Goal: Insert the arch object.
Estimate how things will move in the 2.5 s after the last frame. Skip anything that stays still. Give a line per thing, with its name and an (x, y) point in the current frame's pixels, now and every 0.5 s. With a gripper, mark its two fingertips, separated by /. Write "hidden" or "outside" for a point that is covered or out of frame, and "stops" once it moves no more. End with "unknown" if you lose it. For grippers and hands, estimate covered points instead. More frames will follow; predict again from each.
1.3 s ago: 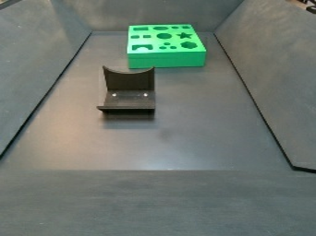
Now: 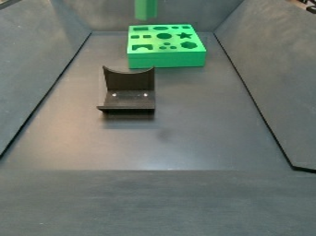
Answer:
green arch peg: (146, 1) (141, 9) (140, 13) (140, 22) (141, 28) (141, 31)
robot gripper: outside (141, 6)/(141, 3) (142, 8)/(142, 6) (141, 17)/(141, 14) (141, 24)/(141, 21) (141, 26)/(141, 24)

